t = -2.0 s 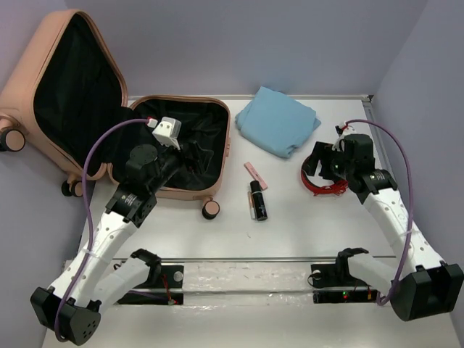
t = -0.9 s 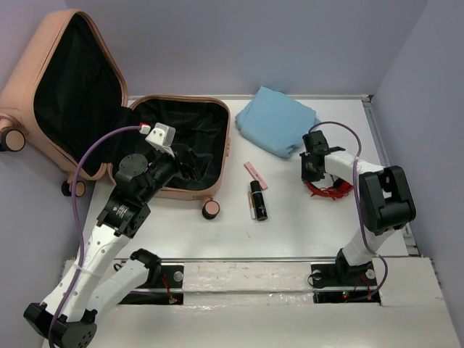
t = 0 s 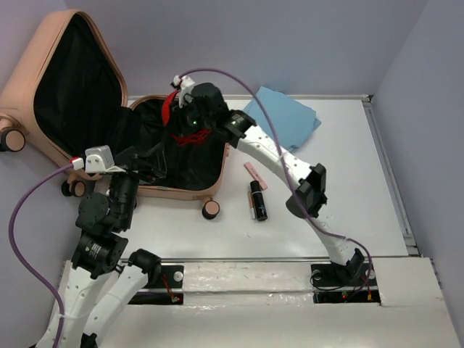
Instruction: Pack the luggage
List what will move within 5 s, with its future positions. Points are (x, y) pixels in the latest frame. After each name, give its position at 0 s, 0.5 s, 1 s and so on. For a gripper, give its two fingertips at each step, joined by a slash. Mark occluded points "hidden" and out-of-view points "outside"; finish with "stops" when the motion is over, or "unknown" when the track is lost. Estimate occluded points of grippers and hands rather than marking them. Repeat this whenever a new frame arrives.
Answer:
red headphones: (186, 120) (156, 150) stops
black spray bottle: (258, 200) (258, 200) (258, 200) (256, 199) (248, 177) (220, 164) (203, 162) stops
slim pink box: (255, 175) (255, 175) (255, 175) (255, 175) hidden (255, 175) (255, 175) (256, 168) (214, 152) (175, 175) (175, 179)
thin pink and white cosmetic tube: (252, 205) (252, 205) (252, 205) (244, 206) (227, 207) (222, 207) (227, 206) (232, 205) (236, 205) (242, 204) (247, 204)
robot's left gripper: (135, 145)/(162, 142) (135, 146)/(162, 142) (155, 144)/(181, 143) (162, 144)/(187, 145) (163, 144)/(188, 145) (162, 144)/(188, 145) (163, 144)/(189, 145) (164, 144)/(189, 145) stops
robot's right gripper: (168, 127)/(171, 124) (197, 145)/(206, 139) (254, 204)/(270, 198) (254, 204)/(262, 202) (248, 186)/(256, 184) (209, 159)/(224, 154) (254, 170)/(271, 168) (259, 177)/(259, 177) (197, 146)/(213, 139) (240, 193)/(251, 190) (245, 200)/(247, 199)

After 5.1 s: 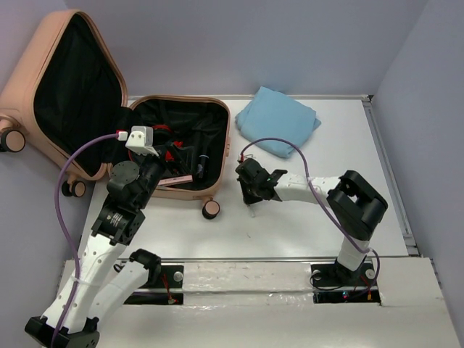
thin pink and white cosmetic tube: (249, 204) (212, 156) (182, 147) (181, 148) hidden (181, 148) (181, 148) (181, 148) (181, 148) (181, 148) hidden
folded blue cloth: (277, 122) (277, 122) (277, 122) (279, 127) (291, 156) (295, 170) (295, 174) (296, 172) (259, 137) (190, 114) (165, 149)
robot's left gripper: (168, 145)/(192, 146) (167, 145)/(192, 146) (168, 145)/(193, 147) (182, 147)/(204, 149) (218, 152)/(237, 157) (260, 145)/(283, 151) (263, 154)/(282, 159) (278, 161)/(279, 161) (275, 114)/(277, 114) (133, 119)/(150, 106) (98, 145)/(123, 130)
robot's right gripper: (247, 198)/(247, 198) (201, 137)/(207, 136) (267, 134)/(286, 141) (287, 138)/(293, 143) (304, 173)/(305, 173) (312, 192)/(313, 192) (309, 193)/(310, 194) (308, 194)/(309, 194) (288, 140)/(289, 140) (186, 134)/(197, 133) (184, 157)/(201, 152)

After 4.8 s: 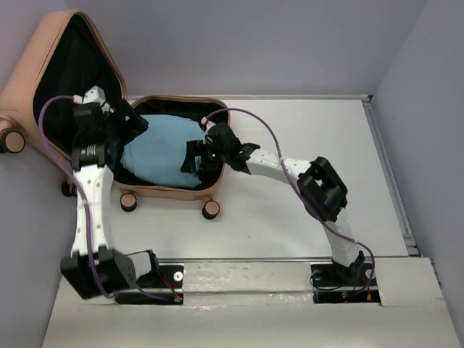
pink hard-shell suitcase: (115, 120) (115, 120) (116, 119) (148, 125) (193, 150) (211, 159) (211, 159) (212, 158) (207, 154) (154, 138) (154, 138)
robot's left gripper: (125, 135)/(145, 122) (62, 186)/(82, 160) (57, 152)/(60, 149) (119, 148)/(119, 148) (241, 173)/(266, 192) (152, 108)/(177, 98) (155, 65)/(174, 56) (185, 98)/(197, 93) (172, 101)/(187, 97) (200, 167)/(217, 166) (156, 116)/(179, 108)
robot's right gripper: (183, 170)/(200, 166) (196, 153)/(211, 145) (213, 184)/(229, 176) (227, 165)/(227, 165) (262, 172)/(266, 172) (294, 162)/(294, 162) (253, 217)/(253, 217) (246, 211)/(246, 211) (255, 185)/(255, 185) (226, 128)/(240, 130) (213, 174)/(224, 159)

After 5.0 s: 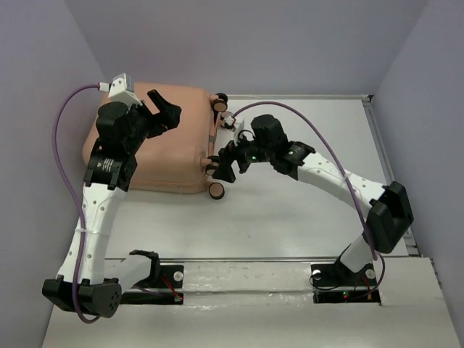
pink hard-shell suitcase: (154, 138) (154, 138) (166, 136) (224, 130) (237, 128) (238, 128) (248, 132) (248, 132) (248, 132) (245, 130) (232, 137)
robot's left gripper: (156, 116)/(179, 108) (149, 131)/(173, 124) (145, 132)/(169, 125) (146, 137)/(170, 130) (144, 139)/(156, 129) (166, 147)/(170, 144) (177, 161)/(183, 157) (167, 157)/(181, 148) (176, 164)/(187, 157) (186, 163)/(188, 162) (210, 195)/(213, 194)
robot's right gripper: (213, 174)/(224, 159) (211, 172)/(219, 153) (212, 180)/(216, 170) (279, 164)/(297, 154) (310, 125)/(310, 125) (303, 117)/(313, 121) (294, 112)/(307, 118) (294, 112)/(306, 118) (293, 112)/(306, 118) (287, 104)/(298, 108) (251, 83)/(263, 89)

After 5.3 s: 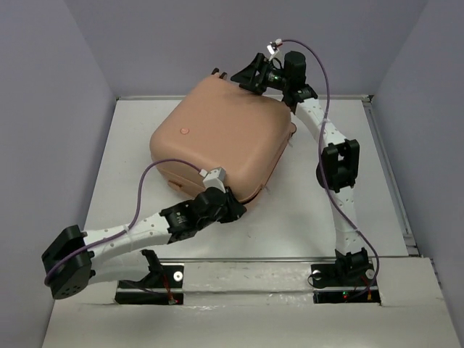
pink hard-shell suitcase: (222, 143) (222, 143) (222, 143) (222, 143) (225, 141) (235, 138) (240, 130) (242, 132) (243, 145) (243, 146) (238, 149)
robot's left gripper: (242, 207)/(244, 207) (251, 188)/(266, 187) (217, 209)/(223, 208) (217, 222)/(227, 220) (214, 208)/(224, 206) (224, 200)/(234, 199) (223, 196)/(232, 194) (213, 192)/(225, 190) (170, 124)/(184, 116) (173, 123)/(185, 113) (170, 158)/(179, 147)
robot's right gripper: (231, 81)/(238, 87) (233, 91)/(238, 89) (279, 195)/(280, 194) (263, 196)/(270, 191) (261, 193)/(261, 193) (265, 202)/(265, 202) (237, 199)/(237, 199) (238, 207)/(238, 207) (259, 231)/(263, 230) (298, 184)/(298, 184) (286, 162)/(286, 162)

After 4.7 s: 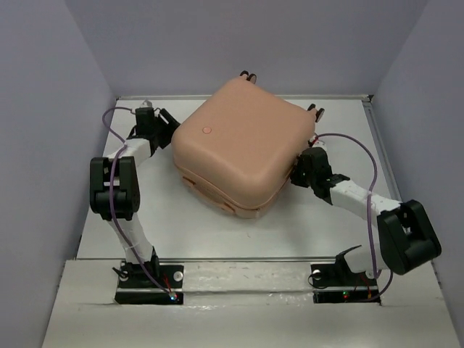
pink hard-shell suitcase: (244, 146) (232, 152) (229, 154) (229, 154) (229, 154) (228, 154) (227, 152) (228, 153) (229, 151) (229, 146) (228, 145)
robot's left gripper: (175, 137)/(186, 127) (163, 177)/(173, 165) (154, 158)/(168, 147) (153, 166)/(160, 162) (155, 180)/(161, 175) (159, 183)/(165, 178) (163, 179)/(168, 174) (161, 174)/(165, 170) (162, 180)/(167, 176) (173, 181)/(178, 178) (194, 198)/(198, 196)
robot's right gripper: (288, 175)/(288, 175) (281, 151)/(287, 151) (296, 161)/(303, 162) (293, 189)/(299, 188) (282, 207)/(288, 207) (278, 204)/(281, 202) (275, 207)/(275, 207) (260, 218)/(260, 218) (267, 218)/(267, 218) (263, 213)/(263, 213) (260, 218)/(268, 213)

